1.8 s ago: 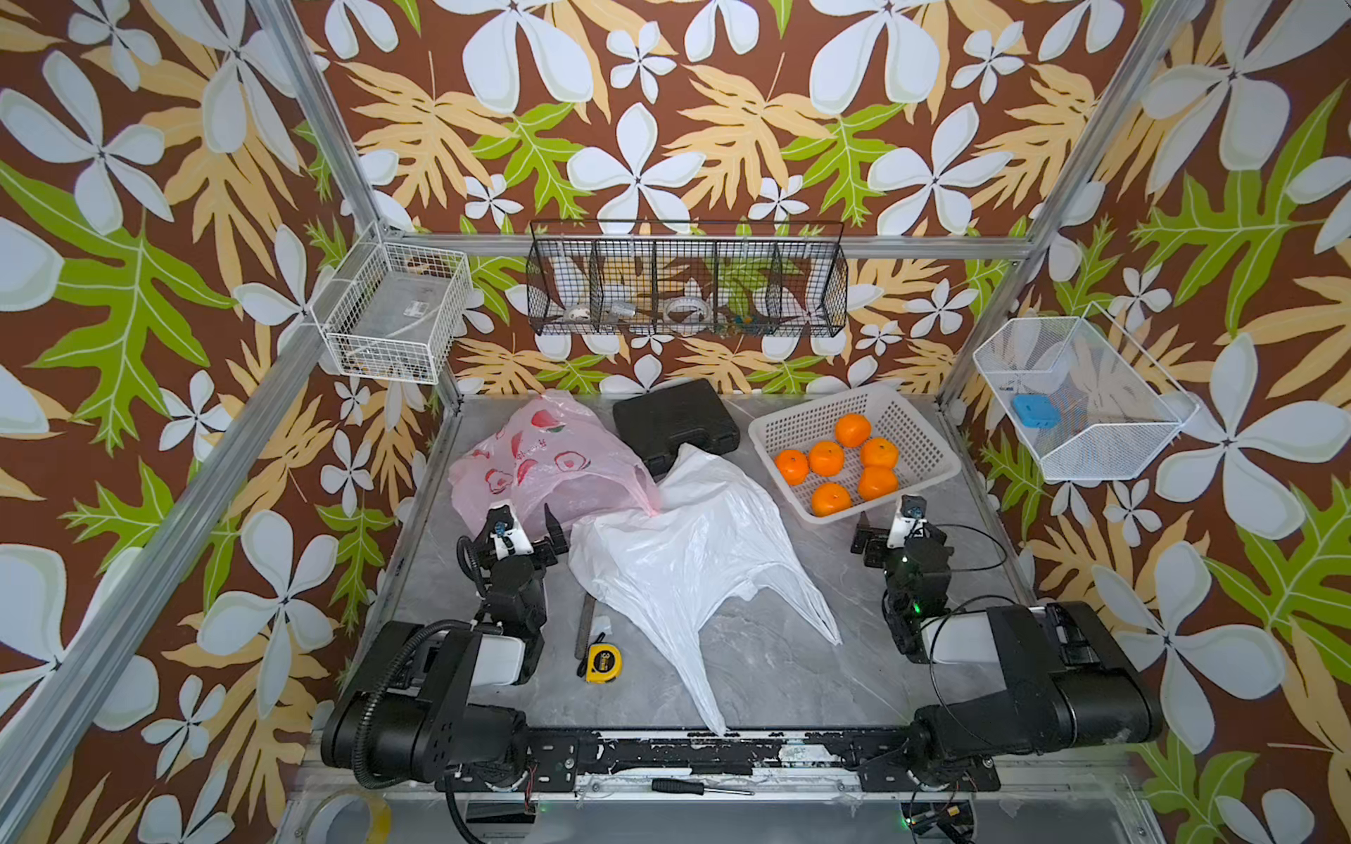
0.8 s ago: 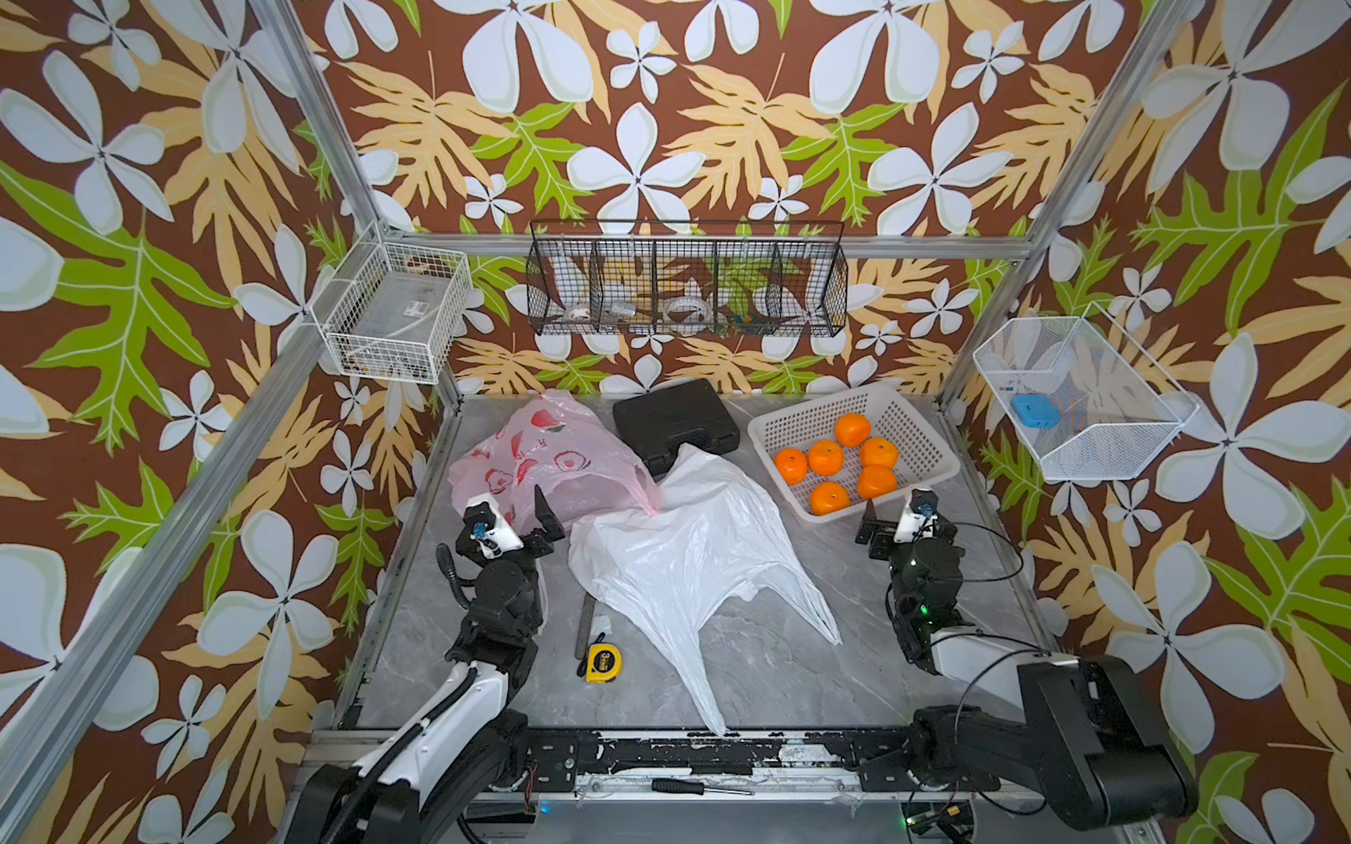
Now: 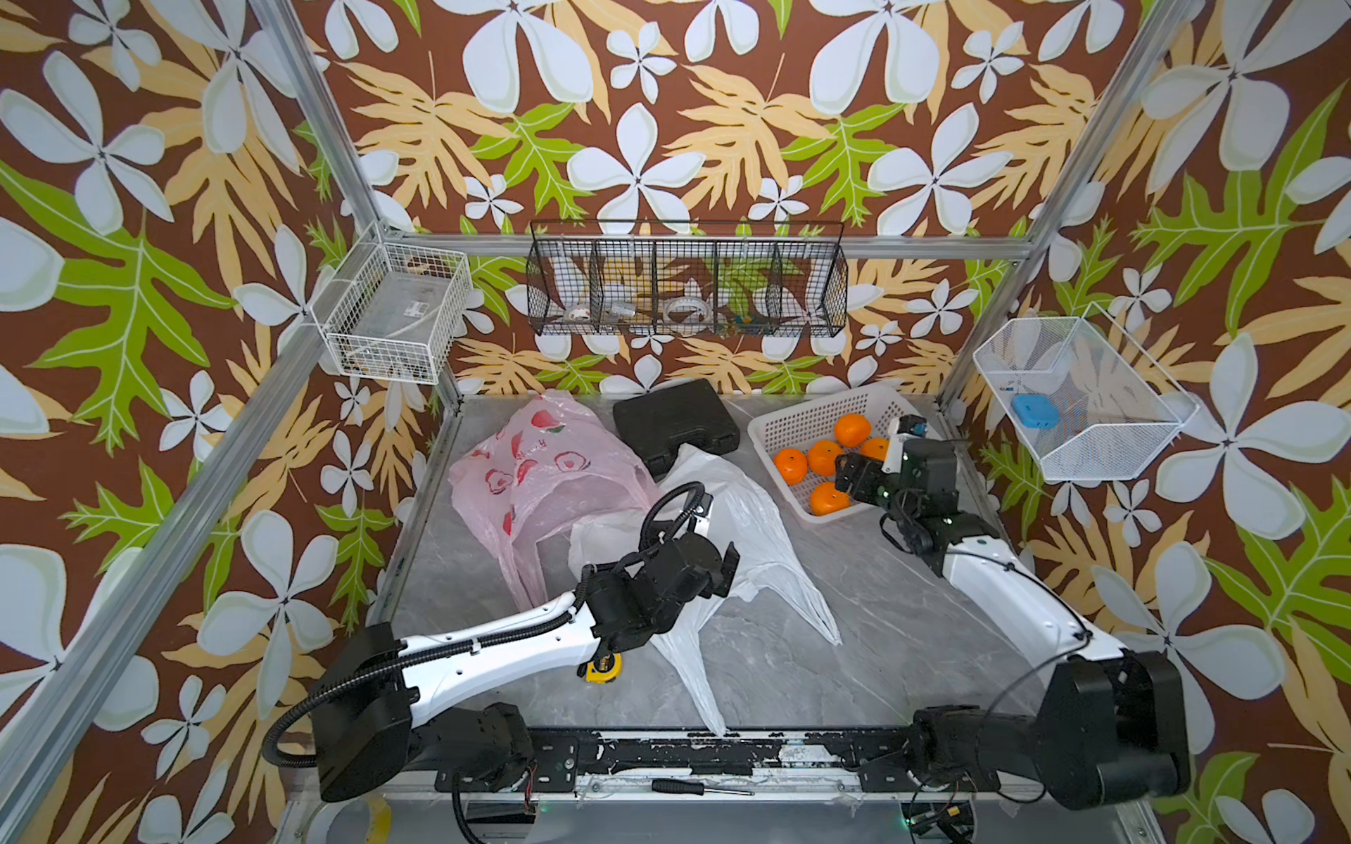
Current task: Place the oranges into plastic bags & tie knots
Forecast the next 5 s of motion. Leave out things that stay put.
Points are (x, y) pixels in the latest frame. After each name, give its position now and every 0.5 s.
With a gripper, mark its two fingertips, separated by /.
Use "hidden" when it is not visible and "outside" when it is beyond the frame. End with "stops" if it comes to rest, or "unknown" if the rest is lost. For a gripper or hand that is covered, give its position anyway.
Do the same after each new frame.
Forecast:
white plastic bag: (692, 553) (692, 549) (692, 549) (692, 549) (701, 545) (722, 535) (700, 532) (689, 530) stops
orange: (825, 458) (825, 458) (825, 458) (824, 458) (825, 454) (830, 443) (767, 483) (726, 507) stops
robot's left gripper: (675, 527)/(731, 549) (713, 562)/(758, 600) (698, 571)/(730, 612) (697, 566)/(724, 600) (700, 569)/(705, 575) (723, 513)/(724, 514) (710, 495)/(712, 495) (710, 489)/(711, 489) (702, 479)/(703, 479) stops
robot's right gripper: (839, 457)/(880, 469) (823, 442)/(862, 452) (812, 440)/(851, 453) (810, 448)/(839, 459) (823, 439)/(841, 445) (841, 407)/(866, 408) (741, 486)/(764, 470) (712, 508)/(737, 502) (706, 488)/(754, 474) (817, 413)/(865, 423) (778, 448)/(818, 458)

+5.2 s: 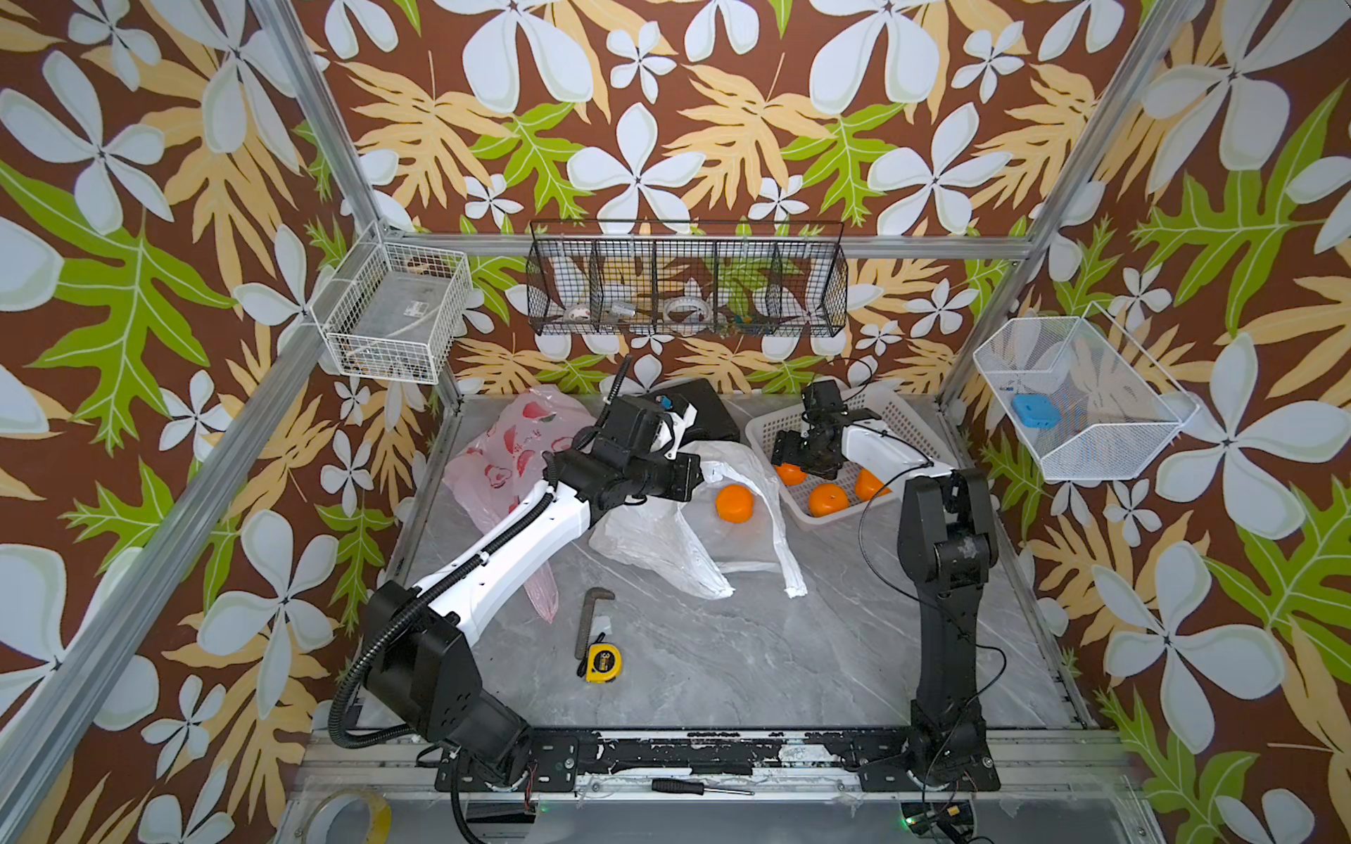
orange: (792, 468) (812, 461) (750, 479) (720, 490) hidden (684, 496) stops
orange: hidden hidden (849, 430) (849, 430) (849, 430) hidden (847, 435) (845, 431) (847, 429) (806, 438) (735, 482)
robot's left gripper: (703, 477)/(705, 477) (703, 477)/(704, 477) (705, 470)/(706, 470) (704, 467)/(705, 467) (693, 463)/(694, 463) stops
robot's right gripper: (774, 459)/(811, 469) (792, 466)/(817, 472) (724, 474)/(748, 463) (709, 499)/(737, 494) (689, 495)/(735, 490) (801, 426)/(850, 432) (833, 416)/(876, 425) (833, 418)/(868, 424) (836, 423)/(863, 428) (802, 411)/(831, 413) (702, 495)/(724, 488)

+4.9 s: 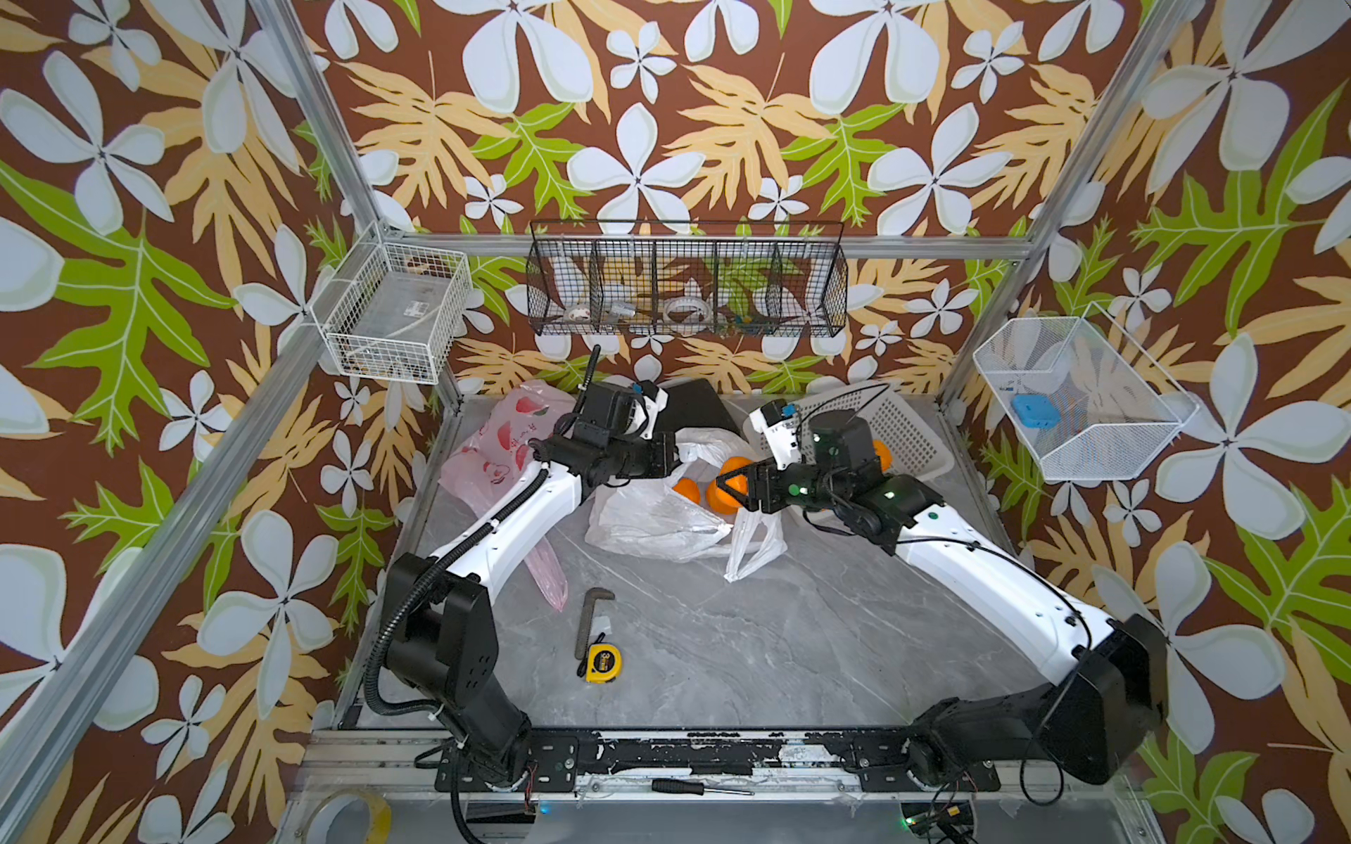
white plastic bag: (686, 502) (685, 504) (684, 504) (684, 504) (684, 504) (682, 502) (682, 502) (681, 503) (687, 512) (704, 529) (709, 519)
orange: (686, 494) (686, 494) (686, 494) (686, 494) (686, 494) (686, 494) (686, 494) (686, 494) (693, 515) (699, 555) (701, 546)
orange: (737, 479) (728, 495) (726, 507) (727, 508) (728, 508) (728, 509) (728, 509) (722, 520) (729, 534) (738, 539) hidden
robot's left gripper: (684, 457)/(685, 457) (683, 459)/(684, 459) (684, 459)/(685, 459) (684, 458)/(685, 458) (684, 458)/(685, 458) (684, 459)/(685, 459) (684, 461)/(685, 461) (684, 461)/(685, 461) (675, 428)/(705, 433) (587, 411)/(634, 434) (658, 465)/(679, 528)
robot's right gripper: (717, 483)/(738, 476) (674, 494)/(717, 480) (748, 505)/(795, 475) (751, 567)/(776, 504) (750, 607)/(735, 541) (735, 596)/(719, 549) (739, 581)/(725, 547) (734, 563)/(734, 562) (739, 544)/(739, 543) (775, 473)/(776, 472) (758, 444)/(759, 443)

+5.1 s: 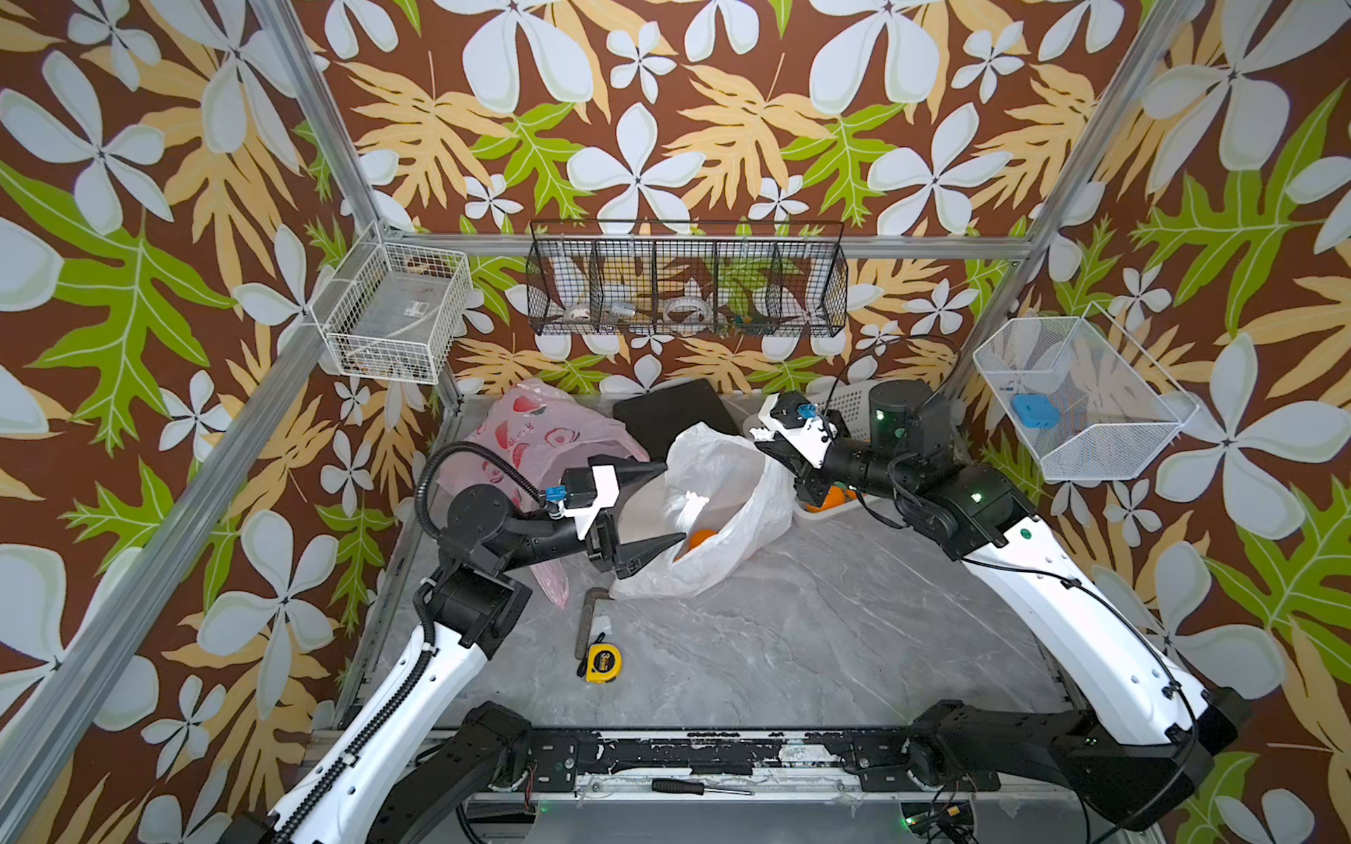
white plastic bag: (709, 517) (707, 517) (707, 523) (705, 521) (705, 525) (705, 531) (705, 551) (709, 538) stops
robot's left gripper: (667, 467)/(684, 532) (693, 479)/(706, 536) (691, 508)/(699, 547) (698, 479)/(707, 536) (697, 509)/(701, 550) (693, 494)/(694, 497) (672, 422)/(673, 424) (659, 408)/(660, 408) (666, 413)/(667, 415) stops
robot's right gripper: (757, 445)/(757, 444) (755, 453)/(756, 451) (756, 459)/(757, 458) (756, 464)/(756, 462) (755, 469)/(755, 468) (779, 455)/(779, 453) (841, 437)/(842, 435) (817, 408)/(818, 407) (789, 456)/(808, 414) (794, 480)/(807, 437) (790, 499)/(802, 466)

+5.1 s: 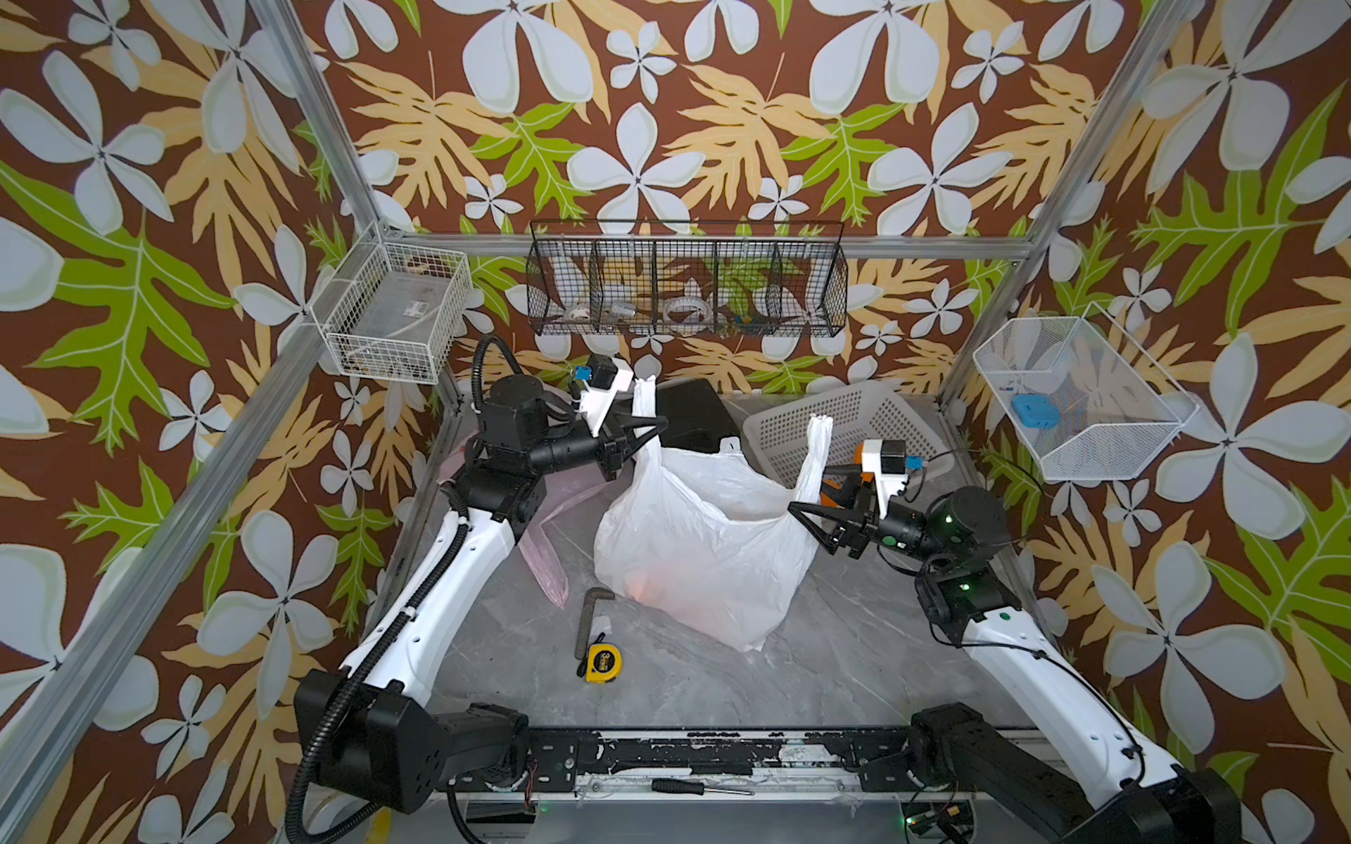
white plastic bag: (705, 536) (705, 537) (714, 536) (734, 537) (742, 542) (739, 540) (739, 541) (739, 543) (738, 548) stops
robot's left gripper: (665, 421)/(665, 422) (664, 419)/(665, 420) (662, 418)/(663, 419) (695, 441)/(695, 443) (682, 452)/(695, 489) (682, 455)/(687, 494) (680, 457)/(681, 497) (682, 476)/(681, 502) (687, 483)/(688, 485) (701, 490)/(701, 491) (718, 507)/(719, 509)
robot's right gripper: (792, 504)/(802, 472) (786, 513)/(794, 485) (790, 512)/(794, 499) (805, 468)/(805, 466) (797, 493)/(797, 492) (790, 485)/(791, 484) (791, 486)/(791, 485) (791, 488)/(791, 487) (781, 494)/(781, 493) (761, 516)/(761, 515) (740, 498)/(740, 496)

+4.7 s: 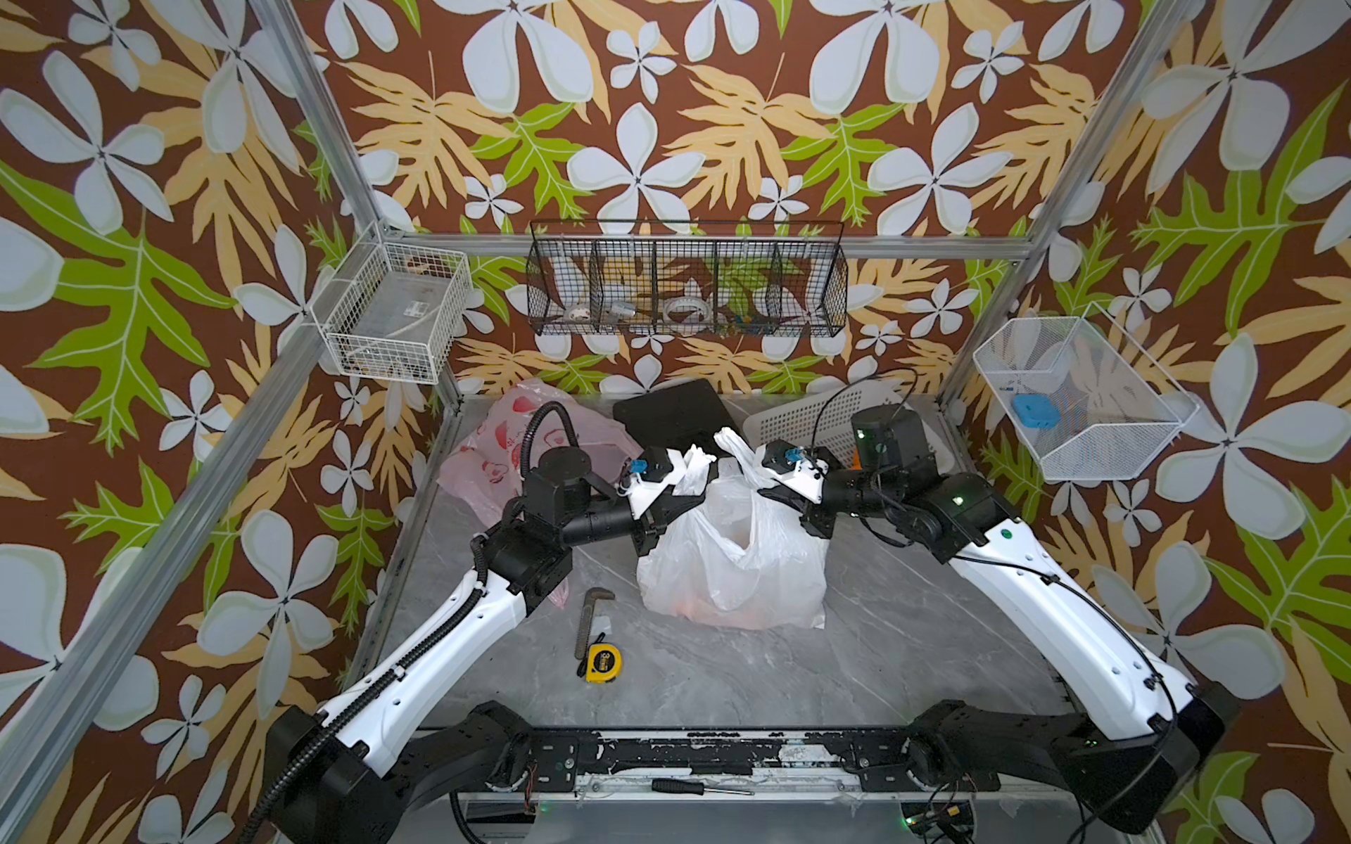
white plastic bag: (733, 551) (730, 558) (728, 563) (726, 563) (726, 563) (726, 565) (726, 575) stops
robot's left gripper: (704, 498)/(705, 501) (718, 507)/(718, 510) (714, 506)/(715, 508) (709, 503)/(709, 505) (709, 503)/(710, 505) (707, 499)/(712, 514) (708, 488)/(727, 555) (733, 493)/(740, 543) (737, 521)/(738, 529) stops
robot's right gripper: (758, 493)/(759, 491) (736, 508)/(736, 507) (736, 517)/(737, 515) (737, 536)/(741, 504) (734, 522)/(740, 488) (735, 504)/(735, 503) (742, 530)/(742, 528) (743, 543)/(743, 542) (745, 537)/(745, 534) (744, 533)/(744, 530) (756, 553)/(758, 513)

